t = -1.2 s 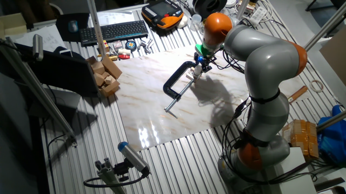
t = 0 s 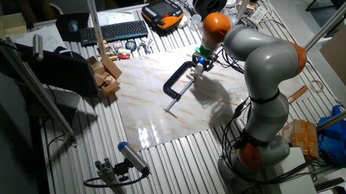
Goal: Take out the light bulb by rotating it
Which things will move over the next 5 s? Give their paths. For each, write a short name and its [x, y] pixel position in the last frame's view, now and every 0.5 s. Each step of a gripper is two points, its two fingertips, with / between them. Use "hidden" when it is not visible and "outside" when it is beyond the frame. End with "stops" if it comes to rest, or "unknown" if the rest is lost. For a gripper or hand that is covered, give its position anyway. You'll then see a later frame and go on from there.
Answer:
white light bulb: [198, 70] [198, 70] [199, 70] [199, 70] [199, 70] [199, 71] [199, 71] [199, 71] [199, 70] [200, 68] [205, 65]
gripper: [196, 67]/[201, 72] [195, 68]/[202, 71] [195, 68]/[202, 71] [195, 69]/[202, 70] [195, 69]/[202, 70] [195, 70]/[202, 69] [195, 70]/[202, 68] [196, 71]/[202, 68] [196, 71]/[201, 67] [196, 68]/[201, 64] [199, 66]/[204, 62]

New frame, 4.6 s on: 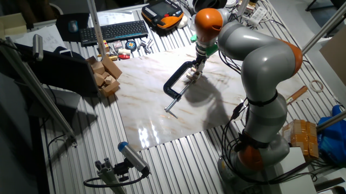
white light bulb: [201, 67] [206, 64] [210, 64] [214, 66] [214, 68] [214, 70] [215, 75] [218, 79] [218, 80] stops
gripper: [197, 68]/[202, 64] [200, 65]/[206, 61] [208, 64]/[214, 61] [210, 66]/[216, 64] [210, 68]/[216, 65] [209, 69]/[215, 67] [208, 69]/[216, 67] [206, 68]/[217, 65] [205, 68]/[212, 66] [204, 67]/[207, 66] [205, 66]/[205, 66]

